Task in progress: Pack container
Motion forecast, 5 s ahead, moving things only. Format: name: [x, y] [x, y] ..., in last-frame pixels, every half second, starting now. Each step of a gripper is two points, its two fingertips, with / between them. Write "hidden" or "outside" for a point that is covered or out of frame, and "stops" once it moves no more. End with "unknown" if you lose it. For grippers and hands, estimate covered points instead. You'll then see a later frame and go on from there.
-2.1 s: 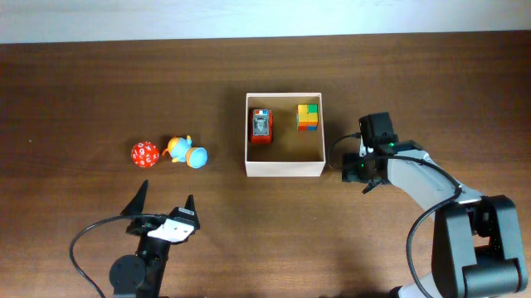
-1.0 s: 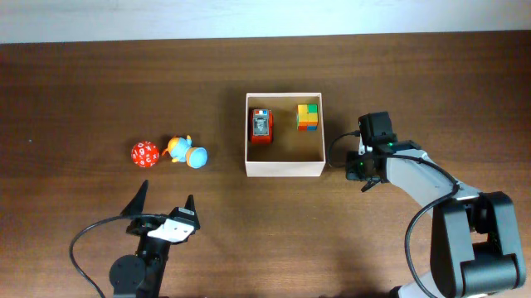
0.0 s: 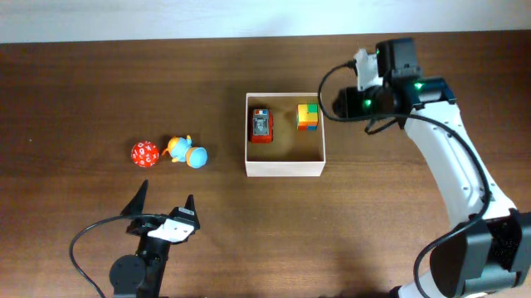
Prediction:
robot's right gripper: [334, 106]/[349, 104] [297, 94]/[311, 91] [277, 110]/[291, 108] [277, 112]/[292, 111] [277, 117]/[291, 116] [276, 120]/[290, 119] [274, 120]/[291, 118] [274, 119]/[291, 117] [274, 114]/[293, 112] [319, 75]/[351, 77] [418, 86]/[460, 105]

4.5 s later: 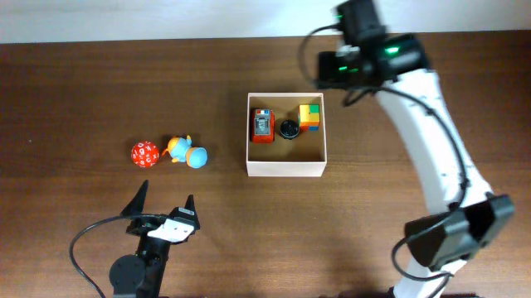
robot's left gripper: [147, 182]/[188, 196] [147, 182]/[188, 196] [147, 182]/[188, 196] [147, 182]/[188, 196] [146, 175]/[190, 188] [146, 129]/[189, 159] [181, 118]/[211, 144] [187, 123]/[215, 144] [192, 146]/[207, 152] [186, 149]/[202, 155] [186, 148]/[201, 154]
robot's right gripper: [327, 74]/[360, 77] [423, 87]/[465, 107] [475, 98]/[514, 128] stops

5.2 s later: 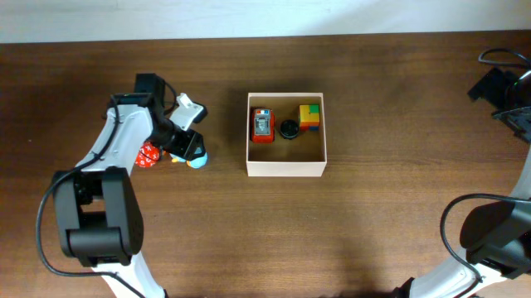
blue and orange toy duck: [186, 152] [188, 153] [185, 145] [192, 107] [231, 112] [266, 126] [275, 136] [275, 138] [275, 143] [285, 149] [287, 150]
robot's left gripper: [189, 147]/[204, 154] [198, 154]/[205, 157] [195, 146]/[196, 146] [199, 93]/[200, 93] [262, 107]/[262, 107] [279, 117]/[280, 117] [290, 125]/[291, 125] [289, 129]/[290, 129] [288, 134]/[289, 134] [274, 131]/[306, 132] [222, 106]/[264, 105]

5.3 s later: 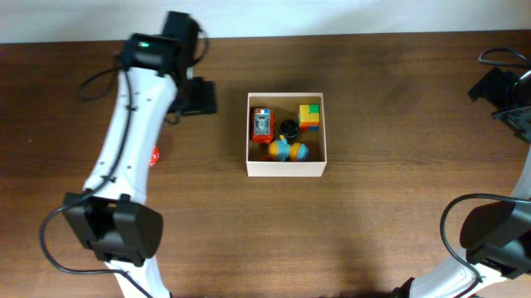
red lettered ball die: [145, 154] [145, 154] [145, 154] [145, 154] [147, 154] [162, 144] [211, 103] [275, 102] [308, 121] [311, 128] [313, 135]
robot's left gripper: [162, 115]/[205, 110] [121, 151]/[161, 143] [126, 151]/[165, 145] [125, 148]/[163, 144] [138, 154]/[152, 152] [158, 144]/[171, 141] [207, 92]/[215, 90] [291, 100]/[295, 105] [311, 122]/[320, 130] [298, 125]/[308, 133] [310, 128]/[324, 140]

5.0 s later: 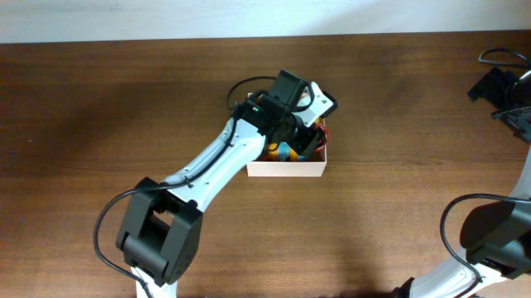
robot's left gripper: [311, 128]/[325, 141] [307, 125]/[326, 143] [303, 122]/[330, 146] [299, 116]/[327, 141] [305, 102]/[306, 103] [302, 114]/[303, 114] [303, 125]/[304, 125] [303, 128]/[303, 128] [307, 119]/[308, 119] [271, 78]/[280, 83] [160, 76]/[191, 77]

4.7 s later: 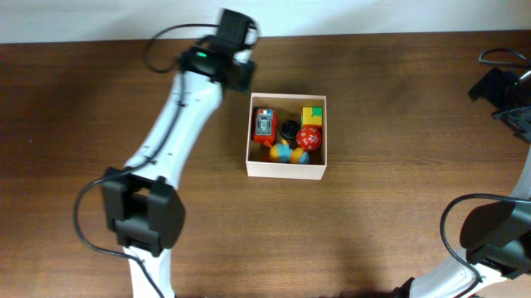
robot's left gripper: [224, 69]/[241, 74] [147, 80]/[188, 79] [143, 97]/[184, 98] [56, 53]/[115, 41] [29, 74]/[98, 61] [108, 158]/[157, 153] [124, 184]/[170, 181] [127, 192]/[172, 189] stops
robot's right gripper: [475, 100]/[512, 130] [475, 100]/[512, 130] [475, 100]/[512, 130] [475, 100]/[512, 130] [475, 100]/[512, 130] [475, 100]/[512, 130] [475, 100]/[512, 130] [475, 100]/[512, 130] [475, 100]/[512, 130] [462, 97]/[500, 125] [339, 95]/[383, 100]

